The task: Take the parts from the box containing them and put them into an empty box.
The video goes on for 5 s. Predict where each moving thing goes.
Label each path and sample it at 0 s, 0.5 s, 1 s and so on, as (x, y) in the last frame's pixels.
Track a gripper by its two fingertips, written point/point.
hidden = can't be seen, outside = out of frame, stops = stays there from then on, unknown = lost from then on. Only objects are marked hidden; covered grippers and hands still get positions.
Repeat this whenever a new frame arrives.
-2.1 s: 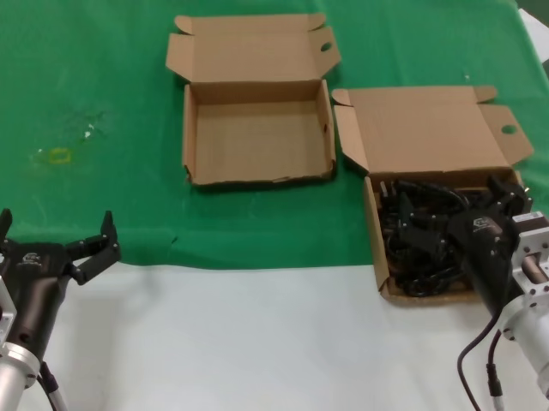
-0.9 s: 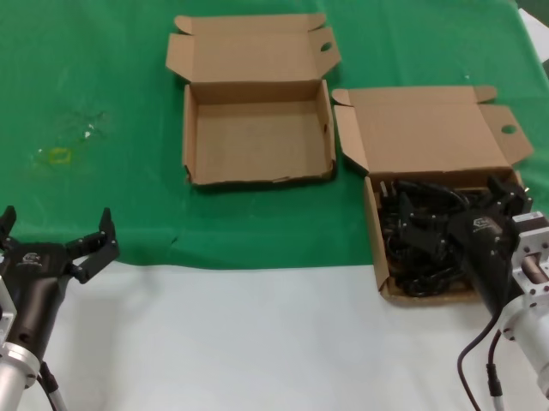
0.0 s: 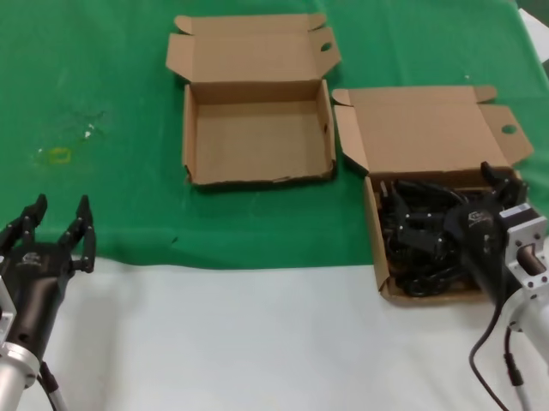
bundled black power cord: (446, 237) (446, 237) (446, 237) (446, 237) (446, 237) (446, 237) (446, 237) (446, 238) (449, 236) (448, 213) (411, 165)
robot's left gripper: (35, 207)/(81, 205) (49, 204)/(68, 203) (56, 203)/(62, 203) stops
robot's right gripper: (401, 199)/(482, 169) (390, 213)/(456, 153) (426, 253)/(451, 167) (458, 270)/(441, 184) (456, 266)/(420, 188) (453, 265)/(414, 193) (452, 268)/(420, 208) (447, 264)/(426, 225) (443, 253)/(436, 239) (444, 229)/(440, 219) (400, 179)/(397, 169)

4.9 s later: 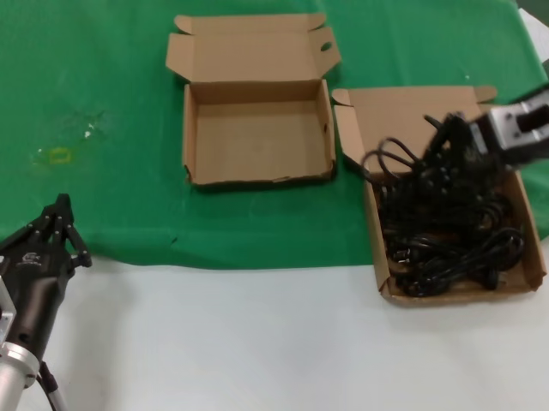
bundled black power cord: (422, 174) (365, 132) (342, 122) (305, 105) (273, 100) (251, 117) (250, 125) (243, 154) stops
robot's left gripper: (56, 203)/(62, 203) (56, 203)/(62, 203) (56, 203)/(62, 203) (56, 203)/(62, 203) (56, 203)/(62, 203) (56, 203)/(62, 203) (56, 203)/(62, 203) (56, 203)/(62, 203) (56, 203)/(62, 203) (47, 204)/(70, 204) (33, 207)/(82, 206)
robot's right gripper: (413, 188)/(409, 179) (349, 148)/(346, 139) (322, 134)/(320, 126) (288, 112)/(286, 103) (249, 113)/(246, 104) (227, 132)/(225, 123) (228, 131)/(226, 121) (227, 132)/(222, 111) (231, 142)/(221, 97) (206, 184)/(202, 111) (182, 209)/(205, 131)

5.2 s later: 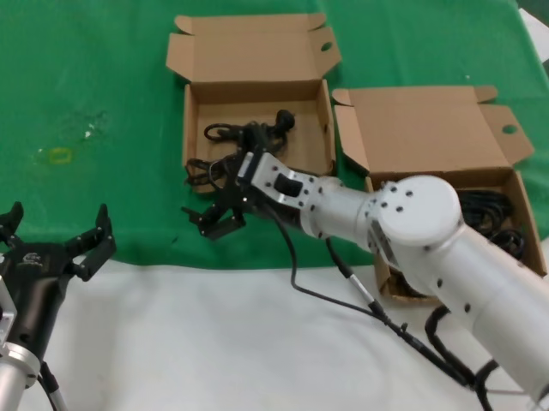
robot's left gripper: (23, 210)/(90, 208) (9, 215)/(100, 213) (4, 218)/(103, 215) stops
robot's right gripper: (185, 210)/(219, 136) (228, 202)/(285, 145) (312, 196)/(384, 161) (403, 198)/(486, 180) stops

